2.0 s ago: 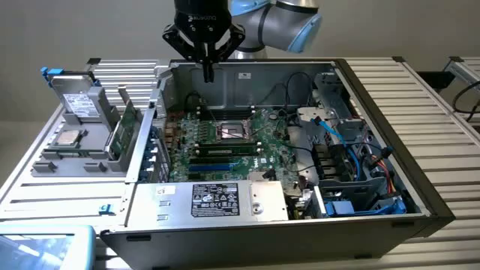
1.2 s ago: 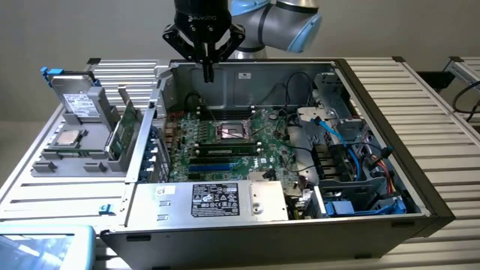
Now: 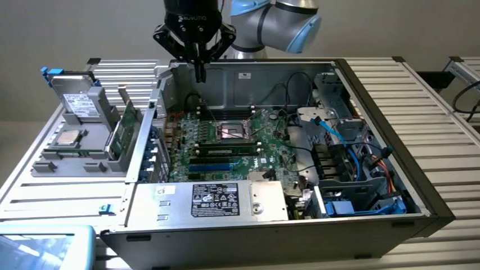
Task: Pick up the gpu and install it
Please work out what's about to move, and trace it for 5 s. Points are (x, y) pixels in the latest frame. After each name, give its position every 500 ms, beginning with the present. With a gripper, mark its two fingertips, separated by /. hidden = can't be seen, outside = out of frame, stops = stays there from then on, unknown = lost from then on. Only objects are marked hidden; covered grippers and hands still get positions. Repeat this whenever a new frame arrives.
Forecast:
gripper: (201, 79)/(200, 79) (189, 79)/(188, 79) (177, 80)/(176, 80) (164, 82)/(163, 82) (152, 83)/(151, 83) (139, 84)/(138, 84) (128, 85)/(127, 85) (119, 86)/(118, 86) (110, 87)/(109, 87) (102, 88)/(101, 88) (94, 88)/(93, 88)

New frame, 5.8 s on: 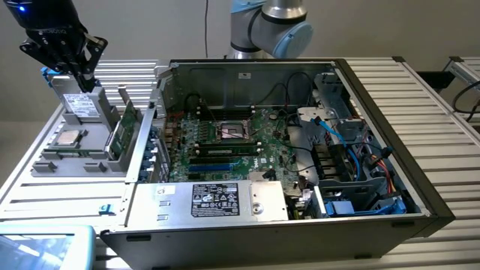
gripper: (89, 88)/(88, 88) (90, 88)/(88, 88) (90, 88)/(89, 88) (90, 88)/(89, 88) (90, 88)/(89, 88) (94, 88)/(84, 88) (100, 89)/(80, 89) (103, 92)/(82, 92) (105, 93)/(84, 93) (105, 97)/(84, 96) (107, 100)/(86, 100)

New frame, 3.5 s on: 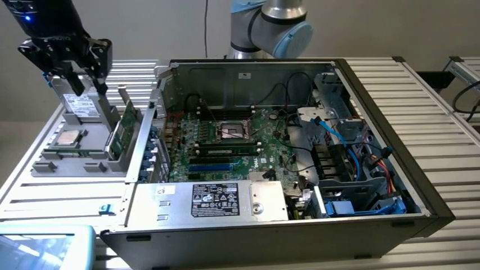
gripper: (103, 92)/(82, 92) (105, 93)/(84, 93) (105, 97)/(84, 96) (107, 100)/(86, 100) (109, 104)/(88, 103) (110, 107)/(90, 107) (112, 110)/(92, 110) (113, 113)/(94, 113) (114, 113)/(95, 113) (115, 115)/(96, 114) (116, 117)/(98, 117)

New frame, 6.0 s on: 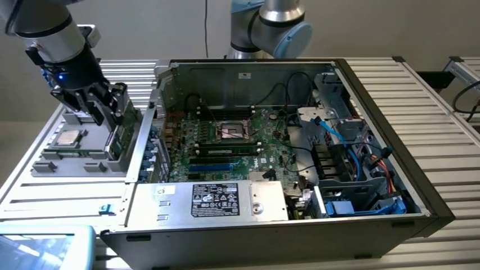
gripper: (120, 122)/(102, 122) (121, 125)/(103, 125) (123, 128)/(105, 128) (125, 130)/(107, 130) (126, 132)/(109, 132) (128, 133)/(110, 133) (129, 133)/(112, 133) (130, 134)/(113, 134) (130, 134)/(113, 134) (127, 135)/(116, 135) (126, 135)/(118, 135)

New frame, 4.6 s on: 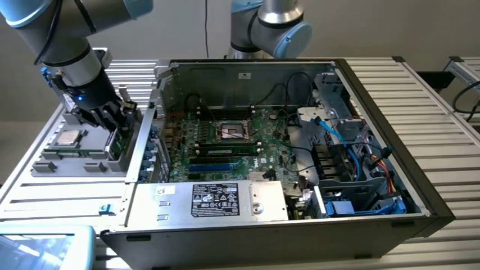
green graphics card: (122, 130) (122, 130) (120, 127) (116, 120) (112, 113) (107, 106) (103, 98) (98, 90) (94, 82) (90, 73) (92, 68)
gripper: (126, 135)/(117, 135) (126, 135)/(118, 135) (123, 130)/(115, 130) (120, 123)/(112, 123) (116, 115)/(108, 116) (112, 108)/(103, 108) (108, 100)/(99, 100) (103, 92)/(94, 92) (98, 84)/(89, 84) (95, 74)/(85, 74) (96, 68)/(86, 68)

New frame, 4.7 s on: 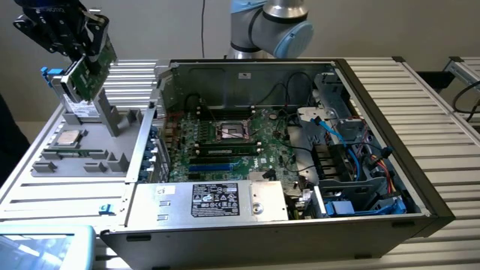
green graphics card: (89, 70) (94, 67) (102, 66) (114, 65) (126, 65) (139, 65) (151, 64) (163, 64) (173, 64) (184, 64) (195, 64)
gripper: (95, 71)/(85, 71) (98, 67)/(87, 67) (107, 66)/(96, 66) (119, 66)/(109, 65) (132, 65)/(121, 64) (145, 64)/(134, 64) (157, 64)/(147, 64) (169, 64)/(159, 64) (180, 64)/(169, 63) (191, 64)/(181, 63) (202, 64)/(192, 64)

